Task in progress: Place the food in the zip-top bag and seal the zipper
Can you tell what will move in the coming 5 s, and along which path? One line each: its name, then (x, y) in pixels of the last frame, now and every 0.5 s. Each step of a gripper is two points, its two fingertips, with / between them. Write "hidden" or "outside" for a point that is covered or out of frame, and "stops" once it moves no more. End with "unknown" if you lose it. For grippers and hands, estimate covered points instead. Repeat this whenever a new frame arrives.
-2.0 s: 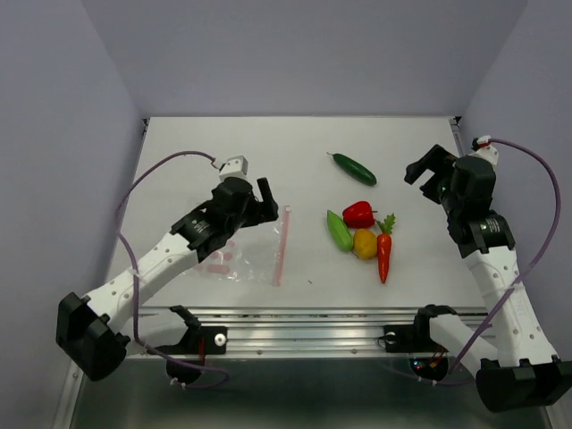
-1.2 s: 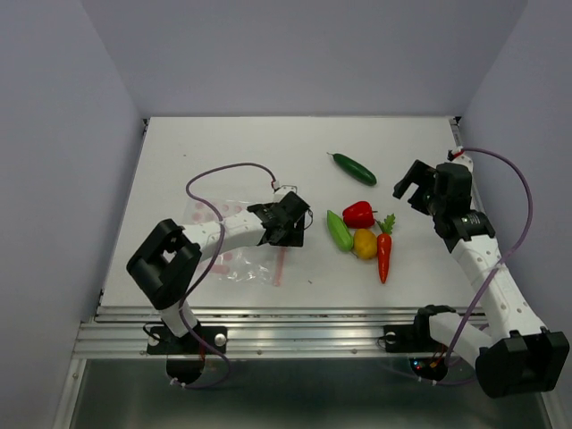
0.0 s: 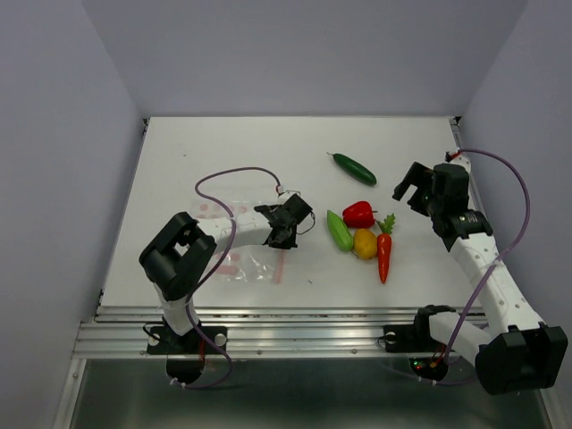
clear zip-top bag with pink dots: (236, 238) (265, 230) (292, 221) (295, 225) stops
robot's left gripper: (285, 245)/(285, 245) (306, 219)/(306, 219) (312, 220)/(312, 220) (317, 223)/(317, 223) stops
robot's right gripper: (398, 187)/(426, 201) (352, 201)/(373, 204) (326, 207)/(335, 206) (323, 206)/(328, 206) (322, 206)/(327, 206) (321, 205)/(326, 204) (321, 205)/(325, 204) (321, 206)/(325, 205) (319, 207)/(323, 207) (317, 209)/(321, 209) (315, 209)/(315, 209)

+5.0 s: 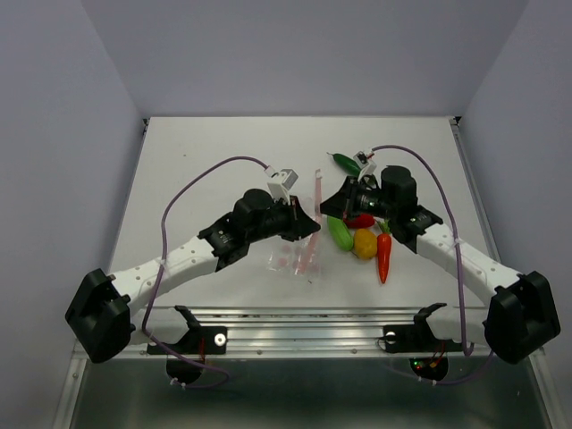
clear zip-top bag with pink dots: (294, 227) (298, 229) (298, 227) (298, 221) (281, 208) (272, 196) (281, 218) (278, 210) (283, 203) stops
robot's left gripper: (319, 225)/(319, 225) (303, 215)/(327, 221) (307, 216)/(324, 220) (312, 216)/(312, 216) (287, 198)/(287, 198) (272, 189)/(272, 189) (270, 207)/(270, 207) (279, 196)/(279, 196) (290, 202)/(290, 202) (290, 199)/(290, 199) (294, 198)/(294, 198)
robot's right gripper: (315, 209)/(315, 209) (319, 209)/(319, 209) (319, 210)/(319, 210) (320, 210)/(320, 210) (333, 191)/(333, 191) (329, 184)/(329, 184) (333, 198)/(333, 198) (331, 195)/(332, 195) (308, 191)/(322, 191) (330, 186)/(359, 189) (348, 200)/(375, 210)

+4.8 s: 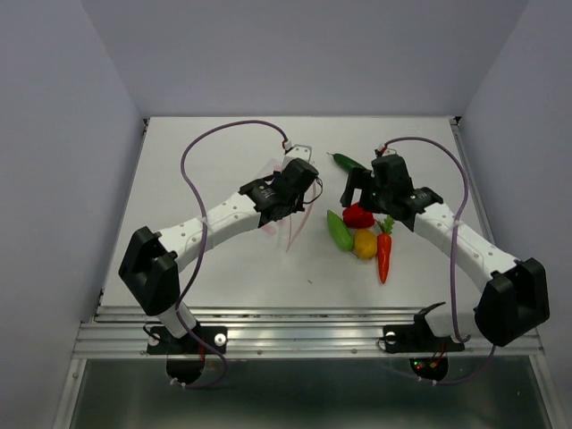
red bell pepper: (359, 214) (359, 214) (359, 214) (358, 212) (356, 206) (357, 202) (362, 194) (349, 183) (332, 191) (326, 200) (324, 202)
robot's left gripper: (292, 198)/(292, 198) (296, 197)/(296, 197) (298, 199)/(298, 199) (300, 201)/(300, 201) (302, 202)/(302, 202) (303, 204)/(303, 204) (304, 205)/(304, 205) (306, 204)/(306, 204) (308, 201)/(308, 201) (307, 201)/(307, 201) (311, 197)/(311, 197)
robot's right gripper: (343, 198)/(371, 203) (350, 204)/(375, 220) (351, 208)/(374, 227) (351, 202)/(372, 222) (349, 195)/(369, 215) (348, 196)/(368, 215) (352, 193)/(369, 206) (336, 185)/(353, 189) (316, 203)/(328, 203) (313, 212)/(327, 215) (310, 213)/(326, 215)

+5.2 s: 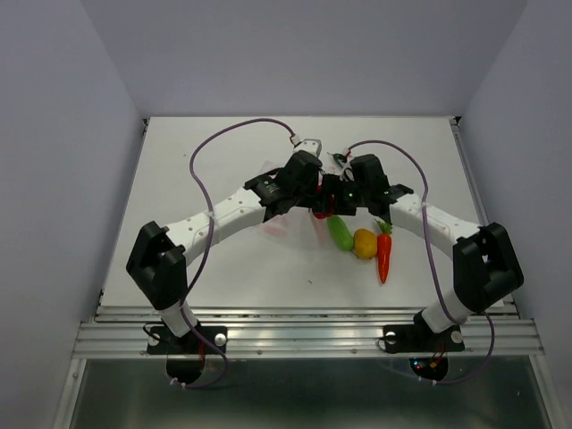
red bell pepper: (324, 202) (322, 200) (320, 199) (323, 219) (324, 267) (343, 307) (339, 309) (339, 309) (334, 296) (328, 282) (325, 233)
orange carrot with green leaves: (384, 250) (384, 250) (384, 250) (387, 251) (395, 252) (415, 263) (408, 260) stops
robot's left gripper: (314, 196)/(314, 196) (312, 192)/(312, 192) (310, 194)/(310, 194) (303, 190)/(303, 190) (304, 187)/(304, 187) (302, 194)/(302, 194) (295, 205)/(295, 205) stops
robot's right gripper: (308, 210)/(325, 211) (306, 208)/(325, 209) (304, 205)/(330, 203) (300, 202)/(326, 196) (299, 201)/(319, 197) (307, 210)/(333, 205) (327, 261)/(353, 255) (325, 299)/(349, 283) (326, 319)/(348, 298) (332, 312)/(351, 297) (314, 243)/(337, 239)

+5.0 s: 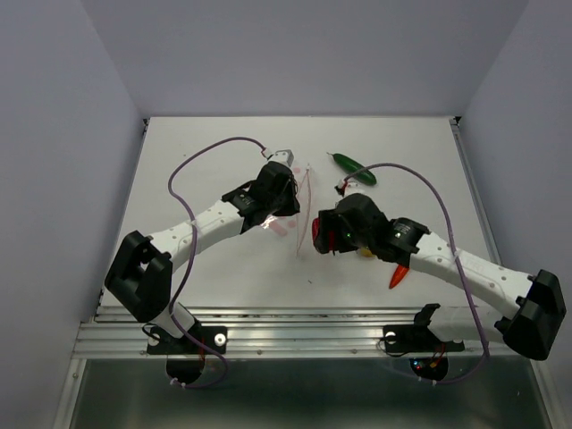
red bell pepper: (325, 233) (313, 201) (309, 196) (307, 209) (316, 215) (327, 237) (329, 242) stops
robot's left gripper: (298, 205)/(298, 205) (297, 205)/(297, 205) (294, 206)/(294, 206) (301, 193)/(301, 193) (299, 189)/(299, 189) (292, 194)/(292, 194) (295, 195)/(295, 195) (299, 196)/(299, 196) (299, 198)/(299, 198) (299, 194)/(299, 194) (300, 193)/(300, 193)
robot's right gripper: (314, 242)/(337, 239) (295, 198)/(315, 201) (295, 198)/(315, 202) (293, 216)/(313, 215) (307, 223)/(328, 224) (317, 243)/(339, 244) (319, 247)/(346, 249) (308, 196)/(336, 197) (300, 185)/(330, 188) (305, 177)/(334, 180) (302, 194)/(331, 195)

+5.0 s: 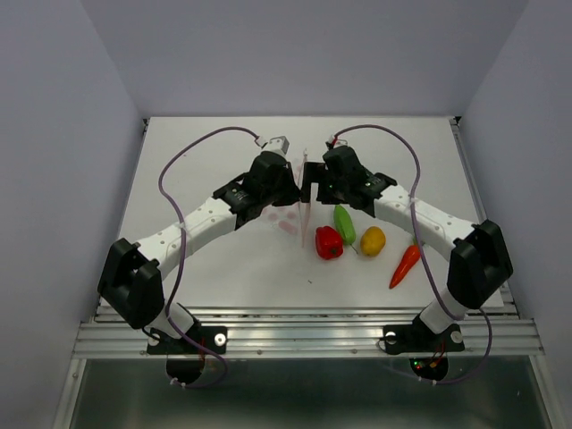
clear zip-top bag with pink dots: (283, 198) (284, 193) (289, 169) (284, 171) (279, 197) (272, 190) stops
light green gourd: (344, 223) (344, 223) (344, 223) (344, 223) (344, 223) (344, 223) (345, 223) (348, 223) (335, 184) (304, 160) (299, 150)
robot's left gripper: (300, 193)/(300, 193) (292, 188)/(292, 188) (272, 152)/(272, 152) (268, 166)/(268, 166) (267, 188)/(267, 188) (272, 182)/(272, 182) (276, 182)/(276, 182) (277, 182)/(277, 182) (279, 182)/(279, 182) (282, 183)/(282, 183) (287, 185)/(287, 185)
robot's right gripper: (301, 194)/(329, 195) (305, 192)/(319, 193) (327, 162)/(331, 163) (313, 182)/(313, 182) (292, 186)/(306, 184) (295, 186)/(319, 183) (333, 210)/(360, 212) (341, 222)/(355, 223) (327, 185)/(341, 186) (290, 158)/(301, 155) (291, 147)/(303, 144)

